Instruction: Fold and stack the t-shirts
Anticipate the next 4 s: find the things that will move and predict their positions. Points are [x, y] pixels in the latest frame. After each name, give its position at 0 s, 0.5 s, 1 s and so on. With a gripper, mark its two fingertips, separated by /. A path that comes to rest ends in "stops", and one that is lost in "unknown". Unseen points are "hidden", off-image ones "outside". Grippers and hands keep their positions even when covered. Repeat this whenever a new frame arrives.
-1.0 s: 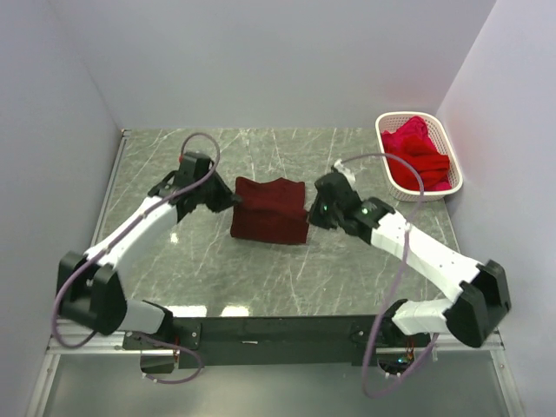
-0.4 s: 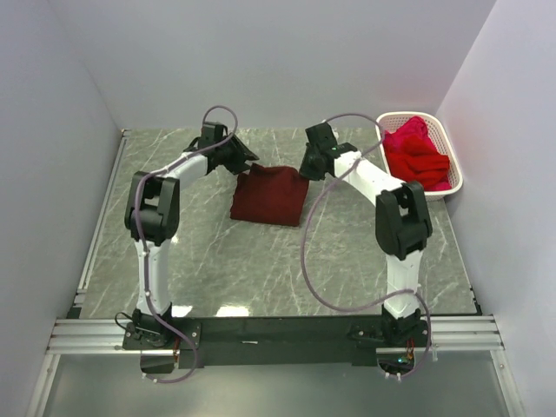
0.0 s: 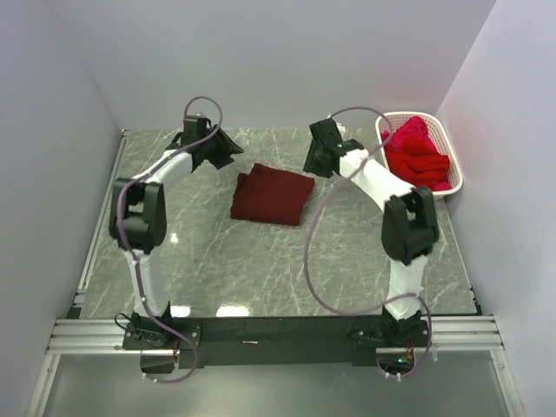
dark red t-shirt: [271, 195] [272, 197] [271, 197] [263, 192] [222, 176] [181, 159] [151, 150] stops
robot's left gripper: [235, 160]/[243, 150] [232, 187]/[244, 178] [236, 196]/[254, 187] [249, 198]/[259, 195] [238, 187]/[239, 187] [160, 161]/[161, 161] [121, 149]/[142, 145] [116, 113]/[143, 100] [226, 193]/[254, 189]
robot's right gripper: [305, 170]/[316, 173] [290, 207]/[297, 209] [295, 211]/[303, 212] [291, 204]/[301, 206] [288, 183]/[309, 187] [298, 191]/[319, 196] [296, 192]/[317, 196] [297, 189]/[318, 193] [334, 193]/[358, 198]

